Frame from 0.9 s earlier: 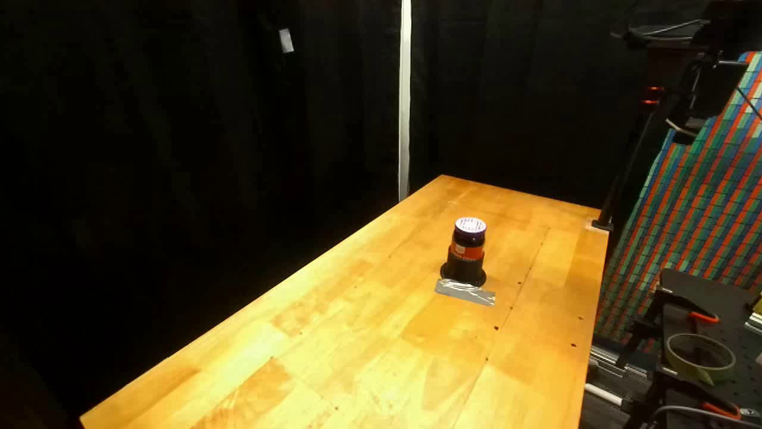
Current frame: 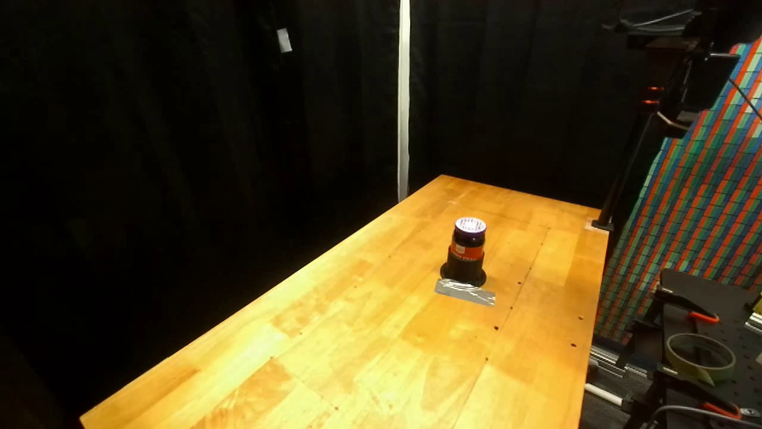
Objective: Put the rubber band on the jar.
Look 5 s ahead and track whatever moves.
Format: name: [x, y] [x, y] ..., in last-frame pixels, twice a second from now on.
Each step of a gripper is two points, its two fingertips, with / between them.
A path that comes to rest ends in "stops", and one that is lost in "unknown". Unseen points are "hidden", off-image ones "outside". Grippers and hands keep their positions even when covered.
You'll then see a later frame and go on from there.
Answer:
thin rubber band: [671, 122] [611, 132] [513, 149] [464, 166] [456, 188] [455, 211] [459, 222] [465, 228] [476, 228] [478, 234] [481, 236]
gripper: [663, 121]/[671, 137] [605, 126]/[616, 144] [513, 143]/[507, 163] [469, 158]/[458, 178] [464, 182]/[451, 201] [464, 203]/[450, 223] [468, 221]/[454, 242] [474, 222]/[460, 243] [488, 222]/[474, 242] [493, 227]/[480, 247] [500, 240]/[494, 251]

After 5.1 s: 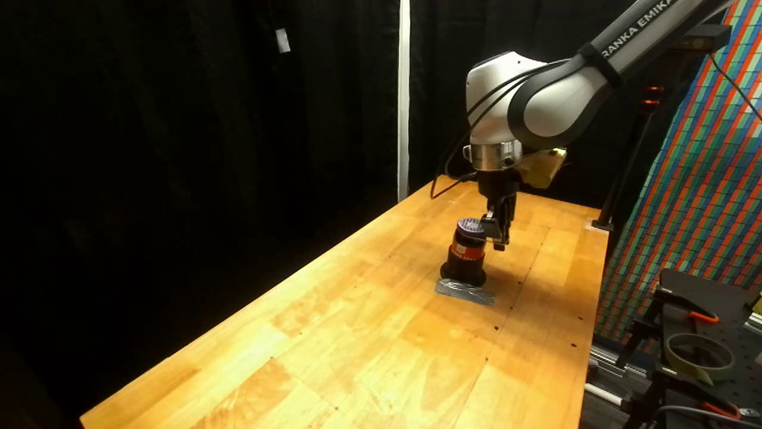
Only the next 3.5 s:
gripper: [504, 242]/[499, 249] [503, 236]/[501, 238] [510, 233]/[508, 236] [497, 228]/[495, 231] [489, 234]/[487, 238] [485, 232]/[483, 235] [484, 224]/[482, 227] [493, 215]/[483, 229]

